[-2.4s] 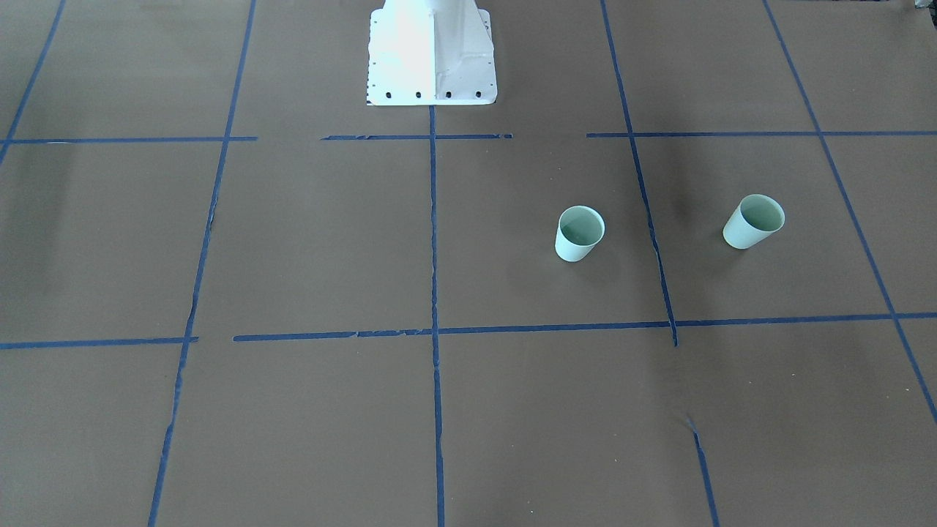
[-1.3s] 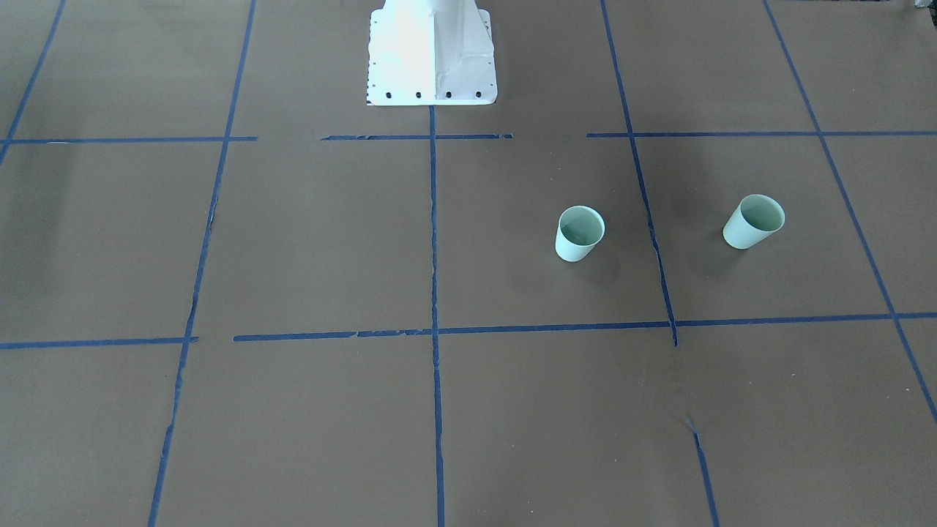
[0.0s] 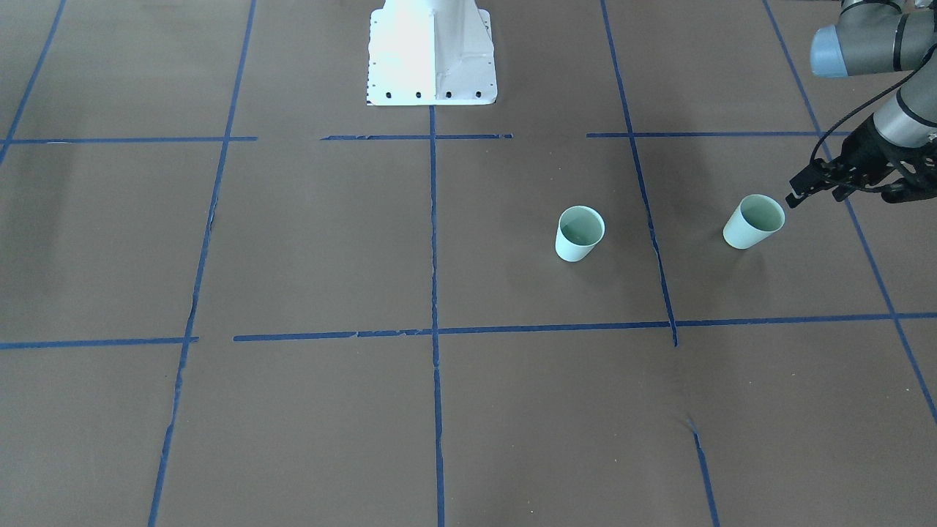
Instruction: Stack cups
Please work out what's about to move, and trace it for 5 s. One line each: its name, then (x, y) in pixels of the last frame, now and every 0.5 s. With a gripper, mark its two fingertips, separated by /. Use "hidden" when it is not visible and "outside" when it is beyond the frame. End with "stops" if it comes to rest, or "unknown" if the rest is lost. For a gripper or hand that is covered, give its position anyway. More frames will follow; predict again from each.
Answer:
mint green cup: (753, 221) (753, 221) (753, 221) (753, 221) (759, 212) (773, 184) (743, 180) (651, 183) (617, 192) (599, 204) (594, 210)
robot's left gripper: (832, 200)/(788, 205) (810, 208)/(766, 212) (794, 215)/(751, 219) (775, 222)/(752, 224) (765, 210)/(764, 210) (793, 184)/(792, 184) (761, 179)/(759, 179) (660, 181)/(659, 181) (620, 194)/(618, 195) (611, 202)/(610, 203) (609, 210)/(608, 211)

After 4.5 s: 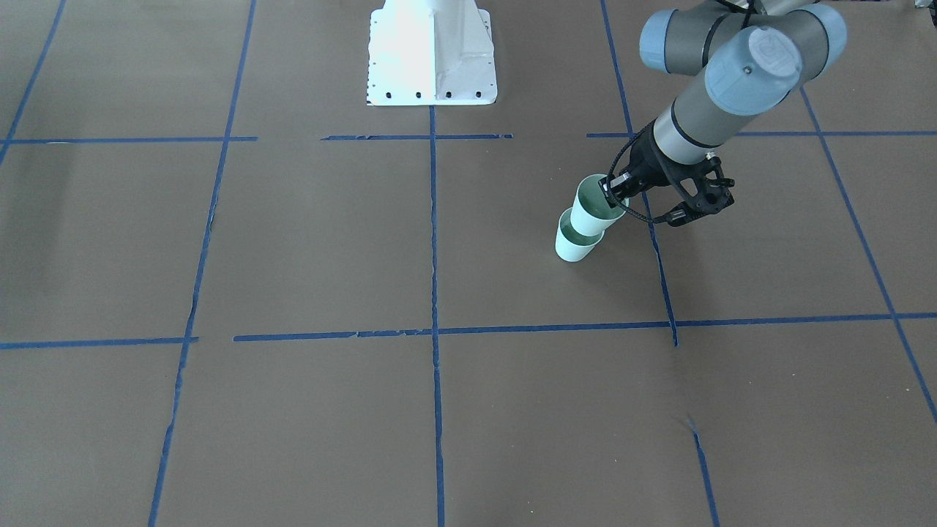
mint green cup: (597, 205) (594, 210) (586, 222) stops
robot's left gripper: (611, 203)/(610, 203) (609, 211)/(607, 211) (605, 210)/(602, 211) (626, 199)/(588, 210) (699, 216)/(649, 225) (849, 227)/(790, 231) outside/(931, 205) outside outside stops

